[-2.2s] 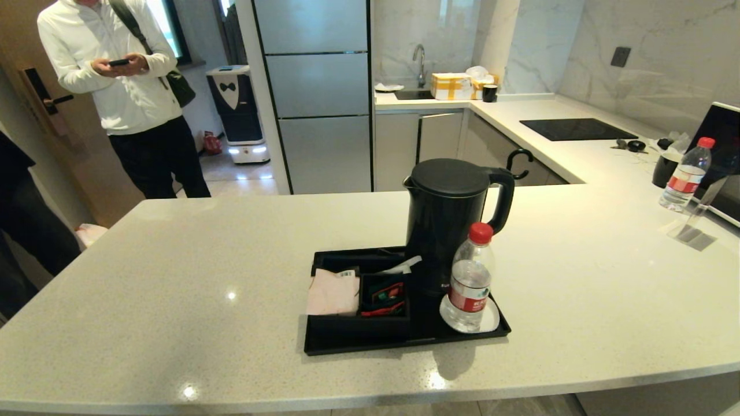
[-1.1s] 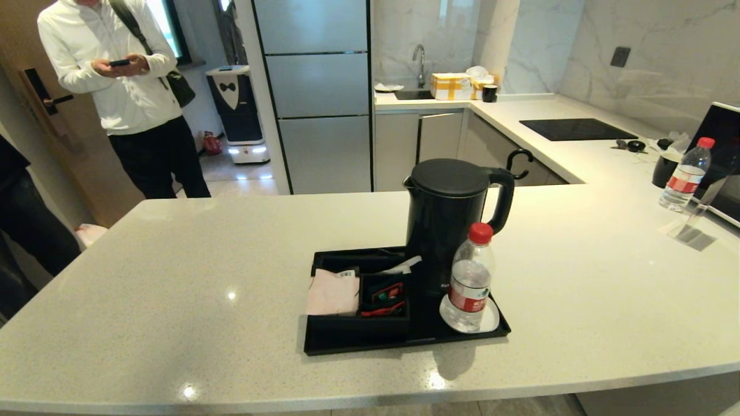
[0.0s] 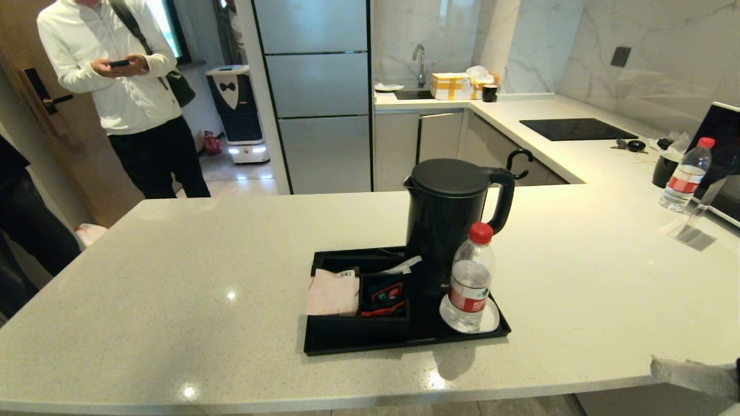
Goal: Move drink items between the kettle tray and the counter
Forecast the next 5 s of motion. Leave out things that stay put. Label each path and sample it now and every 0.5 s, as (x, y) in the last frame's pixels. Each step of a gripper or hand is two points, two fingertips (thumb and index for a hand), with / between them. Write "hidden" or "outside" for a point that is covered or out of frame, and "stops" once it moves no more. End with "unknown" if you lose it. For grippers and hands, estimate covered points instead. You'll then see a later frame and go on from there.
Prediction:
clear water bottle with red cap: (471, 281) (471, 281) (471, 281) (471, 281) (472, 280) (472, 279) (473, 277) (502, 260) (588, 235) (658, 238) (659, 258)
human hand on the left: (112, 62)/(123, 70) (112, 62)/(123, 70) (112, 62)/(123, 70) (112, 62)/(123, 70) (113, 62)/(123, 70) (113, 62)/(123, 70) (113, 62)/(124, 70) (119, 62)/(129, 70) (135, 58)/(146, 68) (151, 57)/(162, 69) (138, 93)/(143, 106)
human hand on the right: (127, 58)/(117, 69) (127, 58)/(117, 69) (127, 58)/(117, 69) (127, 58)/(117, 69) (127, 58)/(117, 69) (127, 58)/(117, 69) (126, 58)/(117, 69) (130, 56)/(123, 69) (146, 54)/(140, 67) (164, 60)/(158, 71) (167, 85)/(166, 97)
robot's right gripper: (647, 372)/(648, 372) (536, 325)/(560, 321) (480, 304)/(517, 294) (466, 303)/(507, 289) (456, 285)/(501, 274) (439, 278)/(484, 267) (449, 279)/(473, 273) (458, 269)/(481, 263) (570, 227)/(601, 227) (634, 222)/(670, 229) (635, 250)/(668, 259)

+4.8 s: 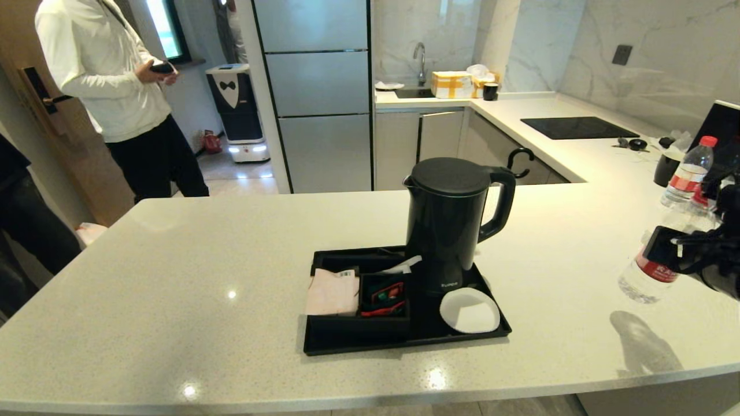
clear water bottle with red cap: (665, 250) (651, 271) (645, 272) (641, 270) stops
dark green backpack: hidden hidden hidden hidden (150, 81) (178, 83) (216, 79) (248, 74) (265, 71) stops
human hand on the left: (156, 62)/(168, 75) (111, 138)/(106, 152) outside outside outside outside (198, 147)/(197, 153) (223, 139)/(224, 145) (244, 134)/(249, 140) stops
human hand on the right: (169, 66)/(165, 80) (166, 114)/(166, 123) (192, 121)/(194, 130) (221, 125)/(223, 134) (247, 128)/(250, 138) (258, 123)/(260, 131) (253, 119)/(254, 126) outside outside outside outside
robot's right gripper: (637, 240)/(671, 249) (628, 265)/(660, 274) (614, 270)/(644, 279) (607, 270)/(647, 281) (601, 268)/(656, 283) (603, 266)/(665, 282) (605, 269)/(669, 284) (638, 281)/(710, 297) (711, 302)/outside outside (708, 292)/(710, 292)

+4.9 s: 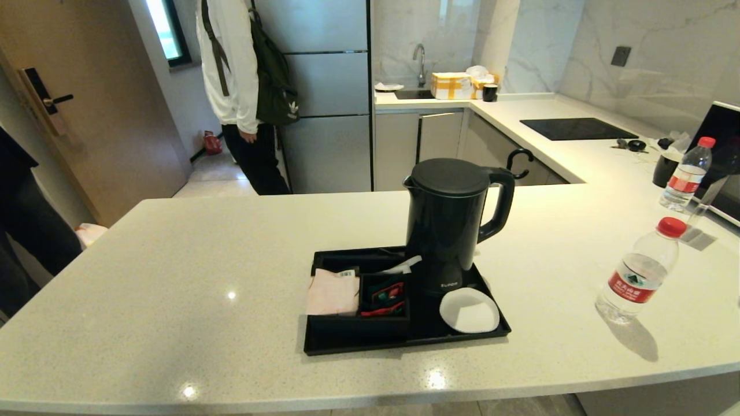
dark green backpack: (267, 72) (267, 72) (268, 72) (269, 72) (269, 72) (269, 70) (252, 69) (234, 67) (215, 69) (185, 73) (188, 69)
human hand on the left: (244, 138)/(250, 143) (244, 138)/(250, 143) (245, 138)/(250, 143) (245, 138)/(251, 143) (246, 138)/(252, 143) (249, 137)/(254, 143) (235, 133)/(240, 139) (214, 127)/(220, 134) (190, 139)/(197, 143) (173, 134)/(174, 140) (172, 124)/(171, 129)
robot's right gripper: (730, 305)/(732, 305) (603, 249)/(605, 249) (539, 234)/(550, 235) (505, 234)/(535, 235) (488, 223)/(527, 223) (481, 211)/(524, 211) (472, 209)/(515, 207) (471, 209)/(510, 208) (486, 208)/(495, 208) (486, 205)/(496, 205) (491, 195)/(500, 195)

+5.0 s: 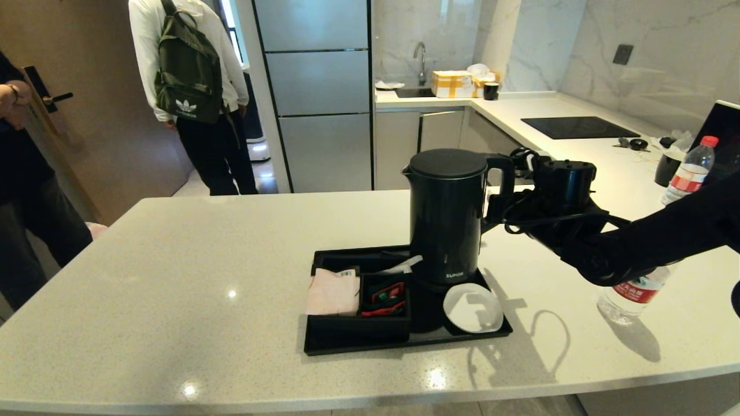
black electric kettle: (451, 214) (452, 203) (473, 188) (497, 183) (504, 189) (507, 196) (509, 200) (510, 204) (505, 204) (500, 203) (498, 203)
dark green backpack: (188, 69) (181, 68) (165, 59) (178, 49) hidden hidden hidden hidden hidden hidden hidden
human hand on the left: (172, 124)/(171, 129) (174, 117)/(174, 122) (160, 101)/(161, 105) outside outside outside outside outside outside outside outside
human hand on the right: (242, 110)/(243, 117) (230, 85)/(234, 89) outside outside outside outside outside outside outside outside outside
robot's right gripper: (491, 195)/(500, 195) (492, 187)/(502, 187) (512, 176)/(523, 176) (544, 173)/(555, 175) (544, 184)/(555, 186) (547, 190)/(558, 192) (551, 195)/(561, 197) (545, 197)/(570, 202) (539, 199)/(579, 207) (527, 200)/(572, 208) (519, 207)/(565, 214)

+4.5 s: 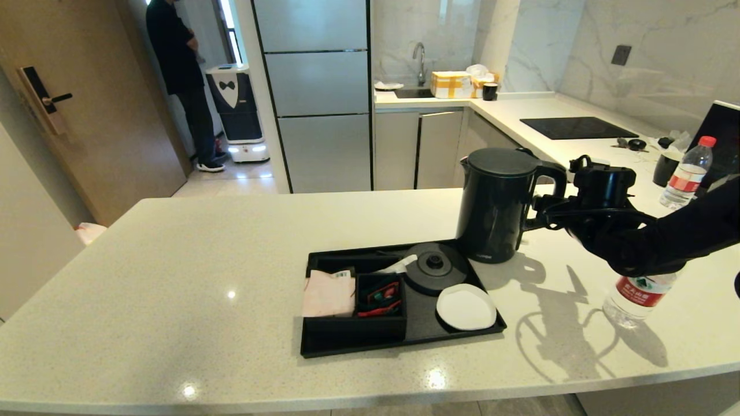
dark green backpack: hidden hidden hidden hidden hidden hidden (237, 67) (226, 75) (212, 89) (193, 89) (178, 83)
human hand on the left: outside outside outside outside outside outside outside outside (202, 54)/(203, 61) (178, 49)/(179, 56) (150, 43)/(152, 49)
human hand on the right: outside outside outside outside outside outside outside outside outside (206, 61)/(205, 68) (165, 44)/(162, 50)
robot's right gripper: (526, 200)/(570, 208) (519, 208)/(565, 215) (521, 211)/(570, 218) (522, 216)/(574, 223) (523, 219)/(578, 226) (562, 219)/(601, 223) (723, 205)/(726, 206) outside outside outside outside

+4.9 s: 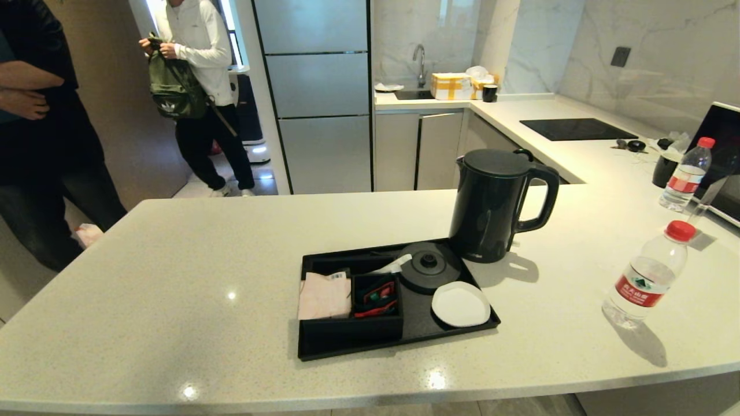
dark green backpack: (177, 83) (188, 81) (199, 78) (243, 72) (350, 61) (457, 49) (537, 51) (556, 64) stops
human hand on the left: (148, 40)/(150, 46) (161, 62)/(164, 68) (175, 83)/(177, 90) (184, 97)/(186, 105) outside outside outside (421, 110)/(420, 117) (427, 112)/(427, 118) (397, 137)/(395, 143) outside
human hand on the right: (163, 45)/(160, 51) (180, 40)/(177, 46) (198, 36)/(194, 41) (243, 29)/(241, 34) (346, 18)/(347, 22) (448, 7)/(453, 10) (541, 9)/(548, 6) (566, 28)/(573, 24) (561, 39)/(567, 36) outside outside
robot's right gripper: outside outside outside outside outside outside outside outside (654, 325)/(655, 325) (563, 281)/(564, 281) (547, 245)/(548, 245)

